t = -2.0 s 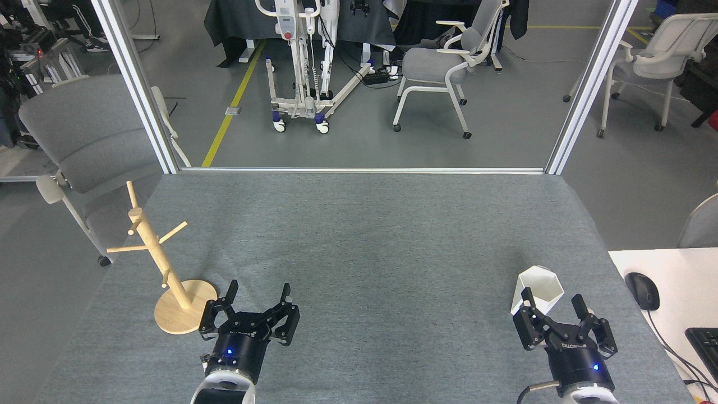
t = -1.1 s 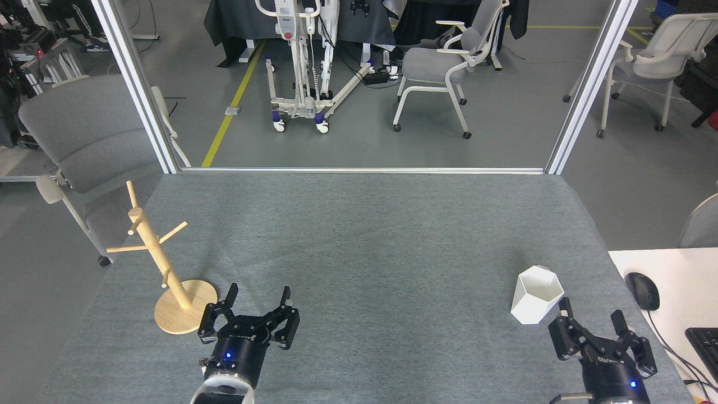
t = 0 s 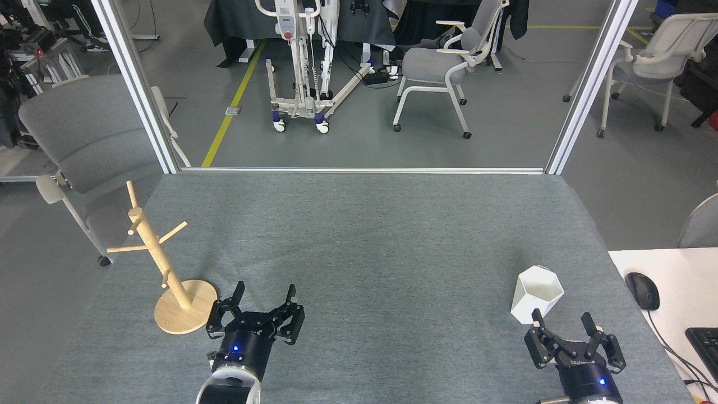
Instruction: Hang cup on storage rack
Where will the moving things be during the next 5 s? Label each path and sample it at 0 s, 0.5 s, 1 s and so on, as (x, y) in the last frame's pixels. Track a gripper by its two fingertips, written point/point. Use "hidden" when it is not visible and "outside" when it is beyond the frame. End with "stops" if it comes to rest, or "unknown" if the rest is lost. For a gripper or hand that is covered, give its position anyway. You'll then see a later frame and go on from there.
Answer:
white hexagonal cup: (536, 294) (536, 294) (536, 294) (536, 294) (536, 294) (535, 294) (551, 248) (512, 239) (458, 252) (430, 261) (416, 267)
robot's left gripper: (238, 281)/(285, 282) (243, 279)/(290, 281) (248, 281)/(293, 282) (248, 281)/(294, 283) (250, 280)/(295, 282) (253, 281)/(297, 283) (255, 278)/(300, 281) (339, 277)/(380, 304) (394, 264)/(430, 299) (399, 260)/(435, 293) (403, 265)/(430, 289)
robot's right gripper: (581, 316)/(535, 314) (568, 304)/(524, 304) (568, 302)/(525, 301) (563, 295)/(521, 295) (555, 287)/(513, 286) (536, 283)/(524, 283) (563, 228)/(553, 227) (502, 227)/(495, 225) (458, 240)/(457, 240) (423, 256)/(421, 256) (410, 257)/(410, 257)

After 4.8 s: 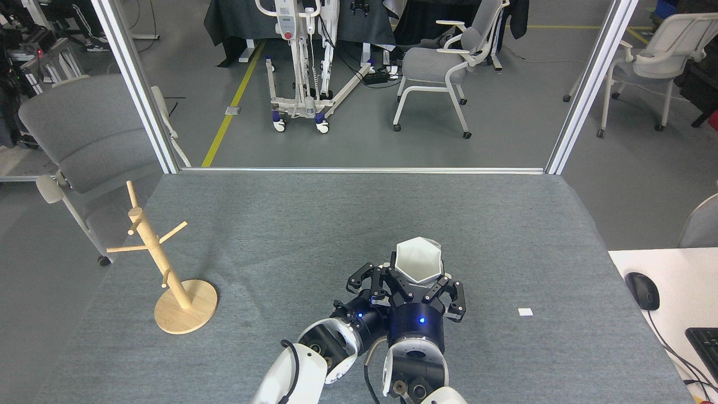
white hexagonal cup: (417, 266) (412, 268) (410, 272) (407, 278) (379, 299) (283, 334) (156, 334) (68, 292) (70, 273) (94, 268) (116, 270)
robot's left gripper: (403, 262)/(434, 290) (414, 274)/(414, 274) (412, 274)/(412, 274) (410, 279)/(410, 279) (403, 298)/(403, 298) (289, 335)/(289, 335) (139, 350)/(139, 350) (68, 289)/(68, 289) (69, 272)/(69, 272) (88, 271)/(88, 271) (106, 271)/(114, 272)
robot's right gripper: (414, 257)/(414, 257) (408, 260)/(408, 260) (423, 268)/(389, 263) (428, 269)/(379, 264) (464, 233)/(412, 223) (558, 262)/(511, 260) (564, 287)/(517, 287) (566, 286)/(519, 286) (575, 284)/(528, 283) stops

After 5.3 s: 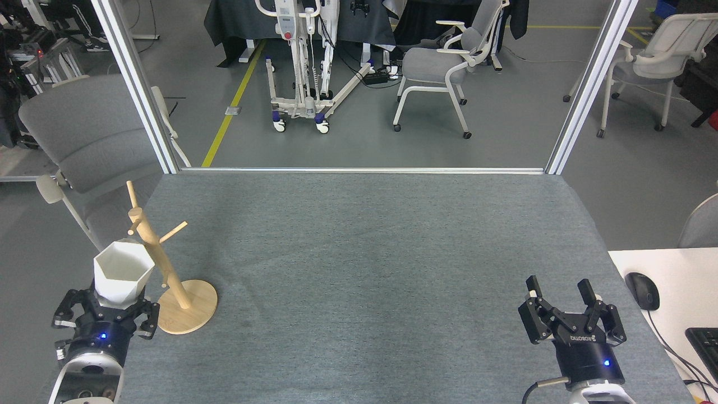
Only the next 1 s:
robot's left gripper: (87, 276)/(138, 283) (98, 297)/(150, 304) (165, 324)/(212, 329)

